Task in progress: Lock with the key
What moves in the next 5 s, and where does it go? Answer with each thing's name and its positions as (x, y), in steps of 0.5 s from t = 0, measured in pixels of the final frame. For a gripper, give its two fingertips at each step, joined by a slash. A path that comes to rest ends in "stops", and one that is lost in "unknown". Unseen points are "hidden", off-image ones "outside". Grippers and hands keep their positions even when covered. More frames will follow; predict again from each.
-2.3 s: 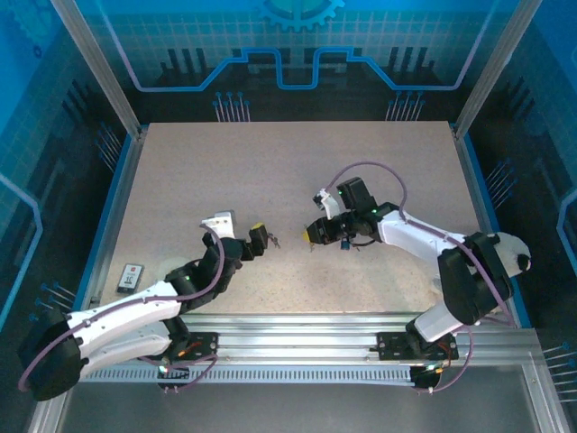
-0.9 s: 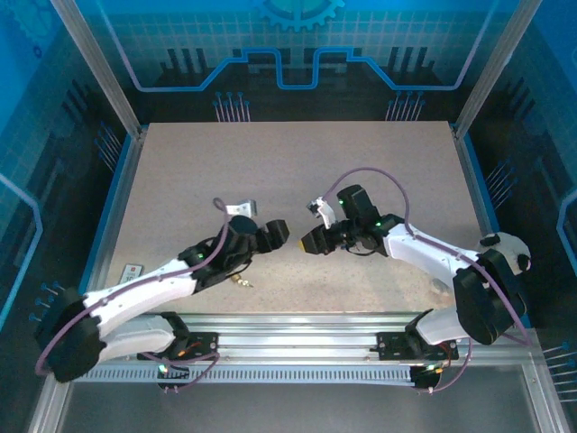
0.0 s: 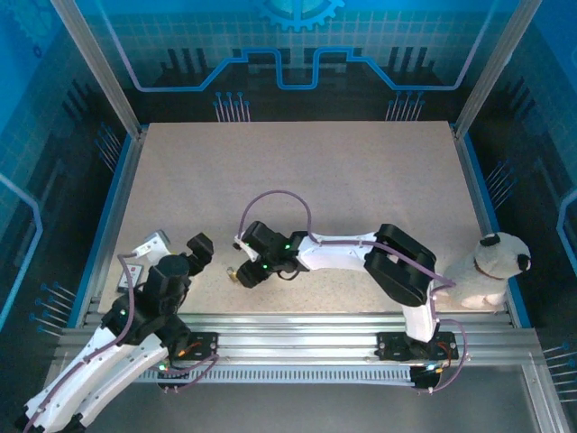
brass padlock: (232, 274) hidden hidden hidden hidden hidden hidden (264, 265) (266, 263) stops
robot's left gripper: (175, 252)/(201, 236) (164, 258)/(190, 239) (162, 259)/(188, 240) (161, 259)/(187, 240) (161, 259)/(187, 240) (162, 259)/(187, 239) (176, 257)/(202, 239) (197, 257)/(223, 242) (220, 259)/(245, 245) (236, 257)/(259, 243) (248, 254)/(266, 240)
robot's right gripper: (243, 277)/(256, 266) (233, 281)/(247, 270) (233, 278)/(246, 268) (233, 283)/(244, 275) (235, 280)/(242, 275) (248, 276)/(253, 272) (264, 269)/(269, 266) (267, 270)/(271, 267) (268, 268)/(272, 265) stops

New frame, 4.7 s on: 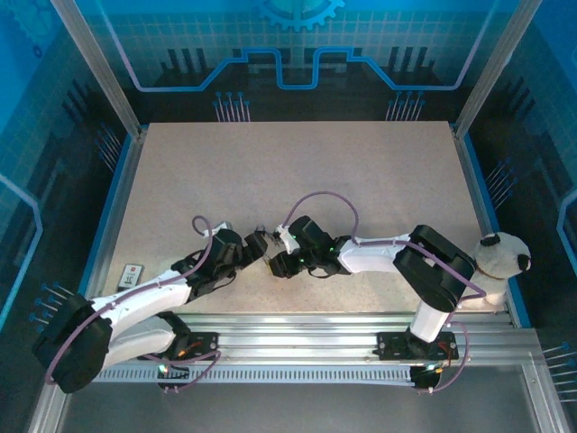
robot's left gripper: (240, 256)/(261, 242) (252, 254)/(268, 240) (257, 255)/(268, 244) (259, 252)/(267, 244) (258, 251)/(263, 245) stops

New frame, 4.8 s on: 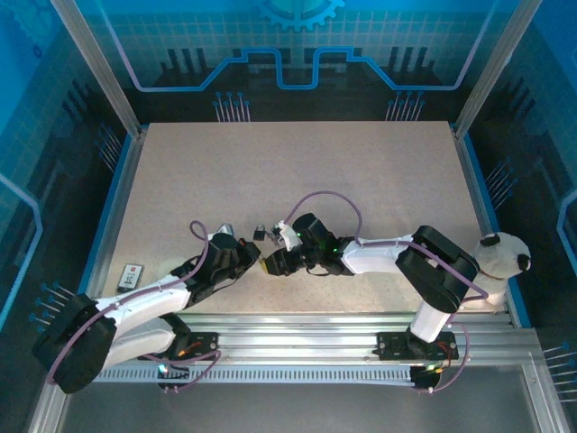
silver keys on ring: hidden hidden hidden (272, 274) hidden hidden (271, 272) (272, 267) (273, 265) stops
robot's left gripper: (258, 249)/(258, 249) (258, 248)/(258, 248) (259, 248)/(259, 248) (260, 249)/(260, 249) (260, 250)/(260, 249) (260, 249)/(260, 249) (260, 247)/(260, 247) (261, 241)/(261, 241) stops
robot's right gripper: (264, 266)/(269, 264) (265, 267)/(270, 264) (268, 265)/(273, 262) (266, 266)/(272, 262) (266, 266)/(271, 262) (266, 266)/(270, 264) (268, 263)/(268, 263) (271, 259)/(271, 259) (272, 256)/(272, 256) stops

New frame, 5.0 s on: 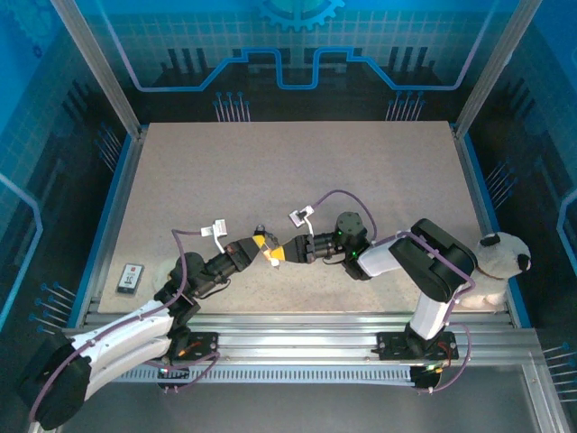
brass padlock: (266, 252) (264, 250) (263, 248) (262, 246) (261, 244) (261, 242) (261, 241) (263, 242) (270, 242) (282, 225) (296, 211)
silver keys on ring: (274, 262) (273, 261) (272, 258) (271, 255) (270, 253) (271, 249) (272, 247) (273, 249) (279, 253) (290, 234) (305, 220)
robot's left gripper: (263, 238)/(263, 238) (261, 236)/(261, 236) (260, 234)/(260, 234) (260, 234)/(260, 234) (259, 232)/(259, 232) (260, 230)/(260, 230) (259, 228)/(259, 228) (259, 233)/(259, 233) (263, 233)/(263, 233) (276, 213)/(276, 213) (292, 202)/(292, 202)
robot's right gripper: (273, 255)/(273, 255) (271, 252)/(271, 252) (270, 249)/(270, 249) (270, 248)/(270, 248) (268, 244)/(268, 244) (268, 241)/(268, 241) (268, 238)/(268, 238) (268, 232)/(268, 232) (283, 216)/(284, 215) (304, 211)/(320, 205) (322, 218)/(338, 219)

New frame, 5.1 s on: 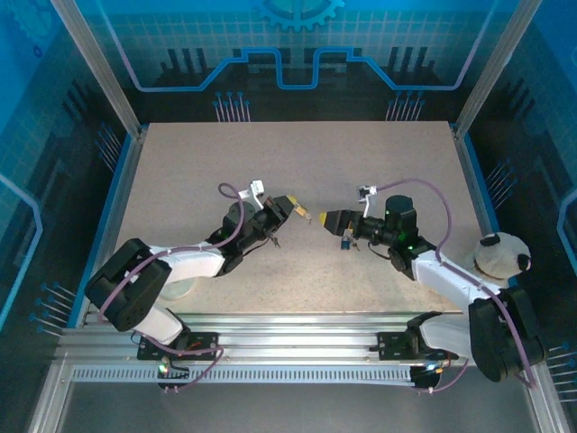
robot's left gripper: (294, 199)/(294, 199) (298, 199)/(298, 199) (298, 198)/(298, 198) (299, 199)/(300, 199) (301, 199)/(301, 199) (302, 200)/(302, 200) stops
robot's right gripper: (321, 216)/(336, 216) (318, 215)/(323, 217) (317, 215)/(321, 217) (317, 216)/(321, 218) (317, 217)/(321, 219) (317, 216)/(321, 218) (319, 215)/(322, 216) (320, 213)/(323, 214) (319, 215)/(322, 216) stops

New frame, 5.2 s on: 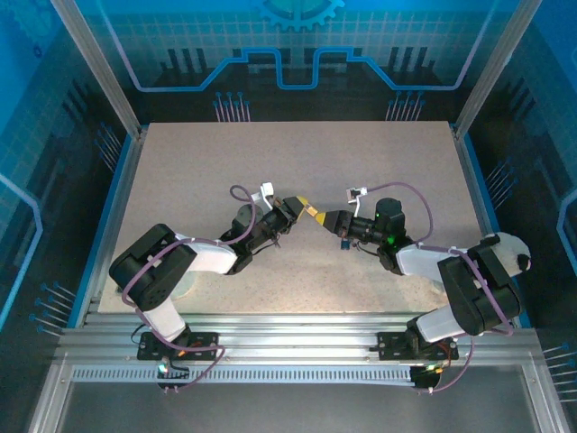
brass padlock: (310, 209) (310, 208) (310, 208) (310, 208) (309, 207) (308, 206) (292, 193) (287, 193) (285, 206) (284, 218) (283, 219)
robot's left gripper: (306, 201)/(306, 201) (306, 200)/(306, 200) (305, 200)/(305, 199) (304, 199)/(304, 199) (304, 199)/(304, 199) (302, 197)/(302, 197) (283, 183)/(283, 183) (278, 183)/(278, 183) (281, 200)/(281, 200) (281, 208)/(281, 208) (280, 209)/(280, 209)
robot's right gripper: (318, 217)/(318, 217) (318, 217)/(318, 217) (319, 217)/(319, 217) (319, 217)/(319, 217) (319, 216)/(319, 216) (318, 215)/(318, 215) (317, 216)/(317, 216) (327, 213)/(327, 213) (332, 214)/(332, 214) (323, 218)/(323, 218) (322, 216)/(322, 216)

